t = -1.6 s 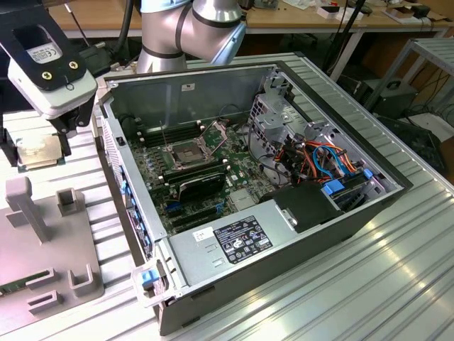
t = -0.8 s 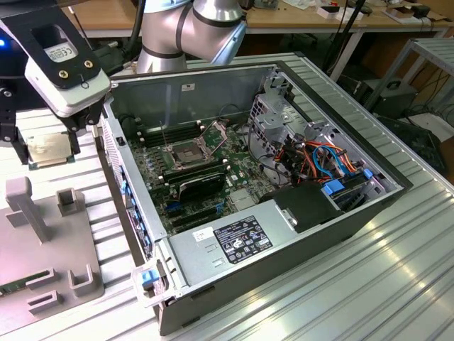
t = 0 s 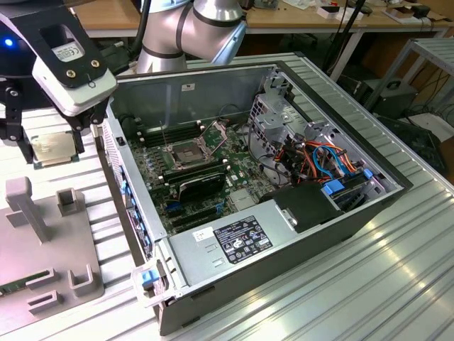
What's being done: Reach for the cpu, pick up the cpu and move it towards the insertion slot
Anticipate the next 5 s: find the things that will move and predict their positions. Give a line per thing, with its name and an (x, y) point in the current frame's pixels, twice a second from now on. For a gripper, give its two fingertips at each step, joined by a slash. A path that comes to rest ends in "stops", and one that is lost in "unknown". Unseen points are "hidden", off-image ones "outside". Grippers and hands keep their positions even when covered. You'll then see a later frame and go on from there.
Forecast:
square silver CPU chip: (55, 149) (58, 149) (61, 148) (64, 148) (67, 147) (71, 146) (75, 145) (79, 145) (80, 144) (83, 143) (87, 143)
gripper: (78, 148)/(35, 156) (82, 147)/(39, 155) (84, 147)/(42, 155) (86, 147)/(44, 154) (89, 146)/(47, 154) (93, 145)/(51, 153) (97, 144)/(57, 152) (100, 144)/(59, 151) (102, 143)/(62, 151) (104, 143)/(64, 150) (107, 142)/(67, 150)

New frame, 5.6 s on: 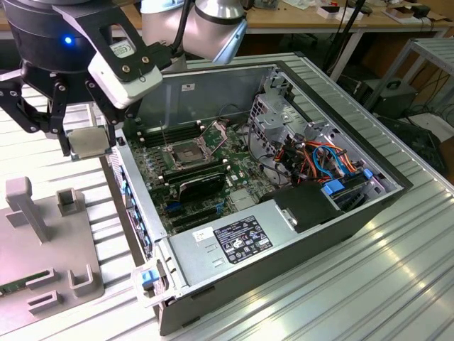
square silver CPU chip: (89, 142) (91, 142) (94, 142) (96, 141) (99, 141) (105, 139) (109, 139) (112, 138) (116, 137) (119, 137) (122, 136)
gripper: (109, 142)/(70, 149) (112, 141)/(73, 148) (114, 141)/(75, 148) (115, 141)/(76, 148) (117, 140)/(79, 147) (124, 139)/(87, 146) (129, 138)/(92, 145) (132, 137)/(96, 144) (135, 137)/(98, 143) (138, 136)/(102, 143) (141, 136)/(105, 142)

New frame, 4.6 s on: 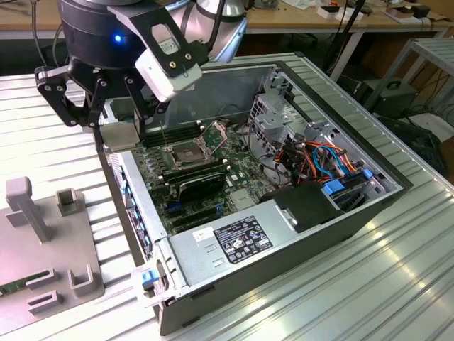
square silver CPU chip: (120, 136) (122, 136) (124, 136) (126, 135) (130, 133) (139, 129) (147, 122) (154, 117) (162, 113) (169, 109) (177, 105)
gripper: (139, 136)/(103, 142) (141, 136)/(105, 142) (143, 135)/(107, 142) (143, 135)/(107, 142) (146, 134)/(111, 140) (156, 129)/(122, 134) (163, 122)/(131, 127) (168, 118)/(137, 123) (174, 115)/(144, 119) (181, 111)/(151, 115) (188, 106)/(160, 110)

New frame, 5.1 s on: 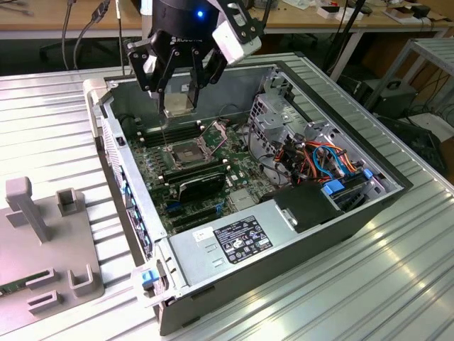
square silver CPU chip: (178, 104) (186, 99) (194, 93) (202, 88) (210, 82) (214, 80) (216, 78) (216, 77) (215, 76) (214, 74) (210, 72)
gripper: (189, 105)/(161, 109) (197, 100)/(169, 104) (206, 93)/(181, 96) (212, 88)/(188, 91) (218, 84)/(194, 87) (222, 81)/(199, 84) (226, 78)/(203, 81) (226, 78)/(203, 80) (224, 76)/(202, 79) (222, 74)/(200, 76) (219, 71)/(197, 73)

